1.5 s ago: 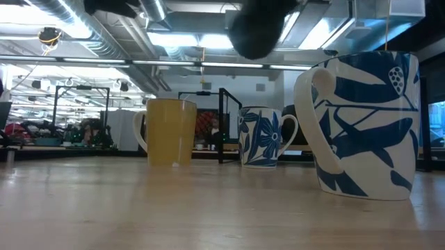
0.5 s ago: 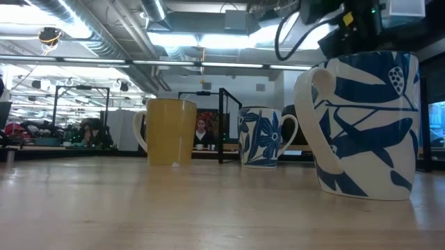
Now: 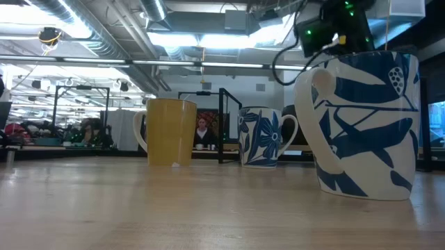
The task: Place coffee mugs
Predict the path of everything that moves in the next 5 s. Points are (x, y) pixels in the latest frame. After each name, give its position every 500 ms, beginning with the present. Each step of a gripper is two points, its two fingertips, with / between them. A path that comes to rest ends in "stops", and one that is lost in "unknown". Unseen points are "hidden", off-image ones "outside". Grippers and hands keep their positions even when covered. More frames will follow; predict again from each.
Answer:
robot's left gripper: outside outside outside outside outside outside outside outside (150, 15)/(149, 15) (152, 16)/(152, 15) (153, 16)/(153, 16)
robot's right gripper: (375, 109)/(375, 109) (374, 120)/(374, 120) (366, 121)/(364, 121) (371, 121)/(358, 121) (371, 121)/(355, 122) (358, 106)/(343, 107) (345, 90)/(341, 91) (327, 102)/(326, 102) (341, 110)/(341, 110) (356, 109)/(356, 109) (356, 101)/(356, 101)

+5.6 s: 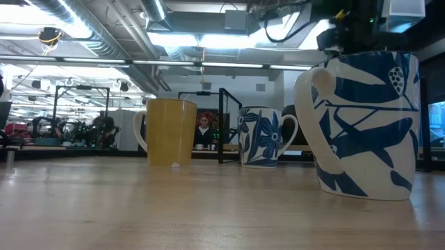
white mug with blue flowers: (264, 138) (264, 138) (264, 138) (264, 138) (265, 138) (264, 122) (262, 103) (265, 104) (267, 116) (267, 120) (266, 120)
robot's right gripper: (353, 95)/(353, 95) (356, 88)/(349, 88) (299, 73)/(293, 71) (262, 99)/(256, 94) (262, 116)/(255, 111) (267, 130)/(265, 129) (258, 95)/(258, 95) (267, 96)/(267, 96) (269, 111)/(269, 111) (268, 113)/(266, 113) (261, 102)/(255, 100)

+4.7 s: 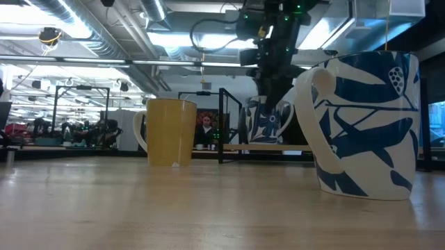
white mug with blue flowers: (266, 120) (266, 120) (264, 121) (263, 121) (259, 121) (256, 121) stops
tall yellow mug: (168, 132) (168, 132) (168, 132) (168, 132) (168, 132) (168, 132) (168, 132) (171, 130) (196, 118) (275, 92) (312, 106)
robot's right gripper: (267, 113)/(262, 112) (266, 90)/(260, 89) (296, 104)/(295, 104) (278, 107)/(278, 107) (266, 104)/(266, 104) (211, 67)/(207, 65) (184, 98)/(177, 87) (187, 125)/(180, 117) (199, 105)/(198, 105) (305, 59)/(304, 59) (331, 92)/(331, 92)

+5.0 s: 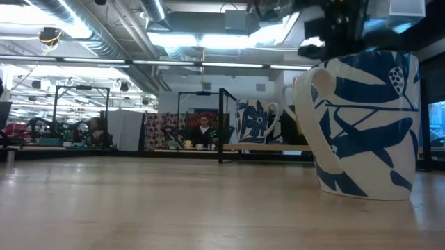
tall yellow mug: (312, 106) (310, 116) (304, 118) (300, 118) stops
white mug with blue leaves: (361, 125) (361, 125) (361, 125) (361, 125) (361, 125) (361, 125) (361, 125) (361, 125) (362, 101) (379, 70) (369, 103)
robot's right gripper: (331, 92)/(331, 92) (327, 103)/(327, 103) (320, 108)/(319, 108) (317, 105)/(307, 104) (315, 75)/(307, 75) outside outside/(372, 6) outside/(406, 90) (404, 92)/(402, 92) (408, 57)/(408, 57) (387, 93)/(386, 93)

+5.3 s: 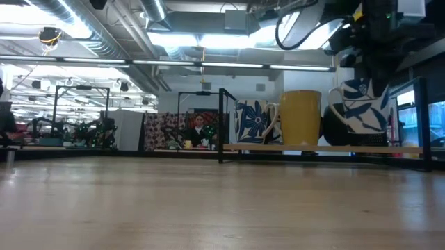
white mug with blue leaves: (363, 106) (355, 108) (357, 116) (357, 120) stops
robot's left gripper: outside outside outside outside outside outside outside outside (103, 37)/(83, 15) (93, 21)/outside (106, 59)/(89, 42)
robot's right gripper: (378, 97)/(378, 97) (367, 100)/(367, 100) (371, 111)/(371, 112) (365, 113)/(363, 113) (367, 110)/(359, 110) (337, 61)/(332, 63) outside/(350, 3) (362, 23)/(354, 27) (363, 75)/(355, 74) (367, 13)/(360, 16) (386, 41)/(373, 41)

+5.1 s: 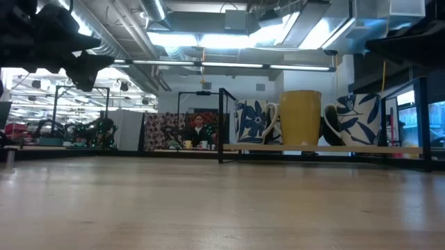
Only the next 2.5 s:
robot's right gripper: (383, 43)/(370, 43) (384, 62)/(371, 60) stops

